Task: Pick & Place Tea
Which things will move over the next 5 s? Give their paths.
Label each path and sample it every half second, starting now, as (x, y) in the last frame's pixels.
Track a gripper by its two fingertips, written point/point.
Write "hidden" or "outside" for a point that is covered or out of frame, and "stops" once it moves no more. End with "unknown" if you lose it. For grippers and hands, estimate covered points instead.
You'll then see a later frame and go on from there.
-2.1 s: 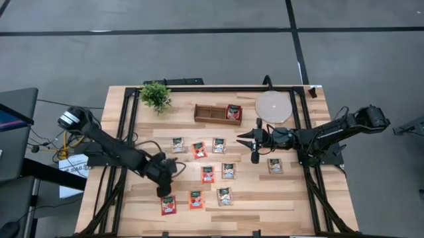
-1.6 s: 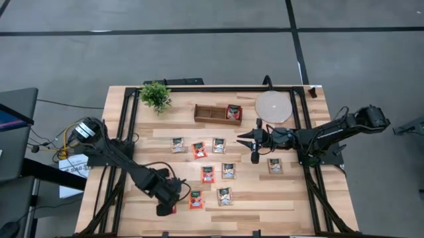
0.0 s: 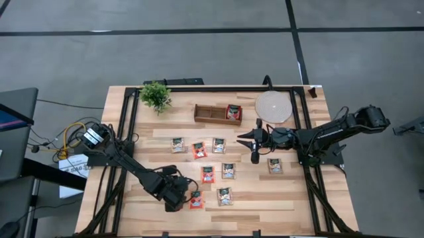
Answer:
robot's left gripper: (178, 185)/(179, 192) (178, 185)/(179, 192) (180, 186)/(180, 193) (181, 184)/(182, 189) (181, 182)/(181, 187) (181, 184)/(181, 189) (181, 184)/(181, 189) (182, 187)/(182, 189) (183, 187)/(183, 187) (184, 173)/(184, 173) (203, 155)/(203, 155)

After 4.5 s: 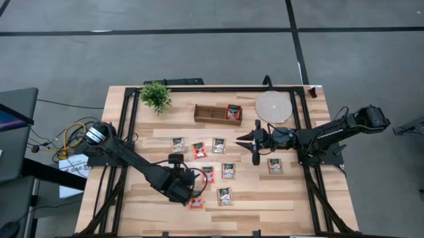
red tea packet: hidden hidden (223, 147) (224, 143) (226, 142) (227, 142) (227, 136) (228, 126) (230, 118) (231, 115) (233, 112)
robot's left gripper: (184, 173)/(184, 173) (203, 155)/(203, 155) (219, 145)/(219, 145) (219, 140)/(219, 140) (222, 142)/(222, 142) (222, 143)/(222, 143) (221, 142)/(221, 143) (204, 135)/(204, 138) (184, 135)/(184, 137) (179, 139)/(180, 142) (174, 140)/(175, 142)
robot's right gripper: (236, 143)/(236, 139) (234, 144)/(234, 138) (226, 148)/(226, 140) (221, 148)/(222, 139) (221, 146)/(222, 139) (221, 143)/(222, 142) (222, 140)/(222, 140) (223, 132)/(223, 132) (229, 112)/(229, 112) (237, 106)/(237, 106) (236, 107)/(236, 107)

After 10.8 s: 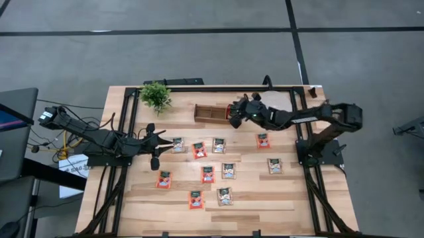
robot's left gripper: (173, 143)/(174, 146) (173, 145)/(174, 148) (173, 147)/(174, 150) (173, 148)/(174, 151) (173, 148)/(174, 151) (173, 148)/(174, 151) (173, 148)/(174, 151) (173, 148)/(174, 151) (174, 148)/(174, 151) (175, 151)/(176, 154) (177, 152)/(177, 155)
robot's right gripper: (233, 102)/(233, 102) (260, 123)/(260, 122) (262, 133)/(265, 128) (264, 136)/(267, 131) (265, 137)/(267, 133) (264, 134)/(264, 133) (261, 137)/(261, 137) (246, 134)/(246, 134) (229, 114)/(229, 114) (219, 104)/(219, 104) (222, 104)/(222, 104)

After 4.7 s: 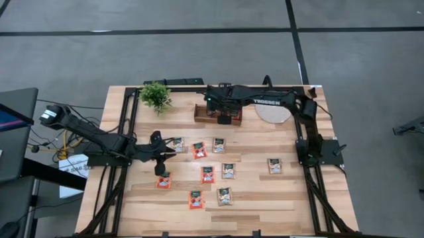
robot's left gripper: (176, 152)/(176, 155) (177, 152)/(178, 155) (177, 152)/(178, 155) (177, 152)/(178, 155) (177, 153)/(177, 156) (177, 153)/(177, 156) (184, 151)/(185, 153) (198, 141)/(198, 143) (199, 135)/(200, 137) (197, 137)/(198, 140) (201, 139)/(202, 141)
robot's right gripper: (221, 104)/(221, 104) (222, 104)/(222, 104) (221, 107)/(221, 107) (221, 107)/(221, 107) (221, 108)/(221, 108) (221, 109)/(221, 105) (228, 120)/(228, 116) (240, 131)/(240, 127) (249, 150)/(248, 145) (247, 155)/(246, 151) (247, 155)/(247, 151)

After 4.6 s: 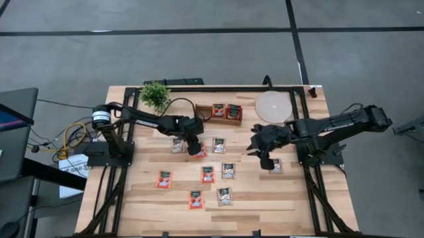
orange tea packet: (199, 150) (199, 150) (199, 150) (199, 150) (199, 149) (199, 147) (199, 145) (204, 143) (209, 141) (213, 139) (214, 139)
robot's left gripper: (197, 138)/(198, 141) (201, 139)/(202, 142) (199, 140)/(200, 143) (199, 139)/(200, 145) (197, 142)/(198, 147) (197, 142)/(198, 146) (197, 141)/(197, 142) (201, 135)/(201, 135) (211, 135)/(211, 135) stops
robot's right gripper: (247, 155)/(247, 151) (247, 155)/(247, 151) (247, 155)/(246, 151) (247, 155)/(246, 151) (246, 155)/(246, 150) (246, 155)/(246, 151) (246, 155)/(245, 150) (241, 147)/(241, 143) (230, 144)/(230, 139) (217, 142)/(217, 131) (213, 139)/(214, 130)

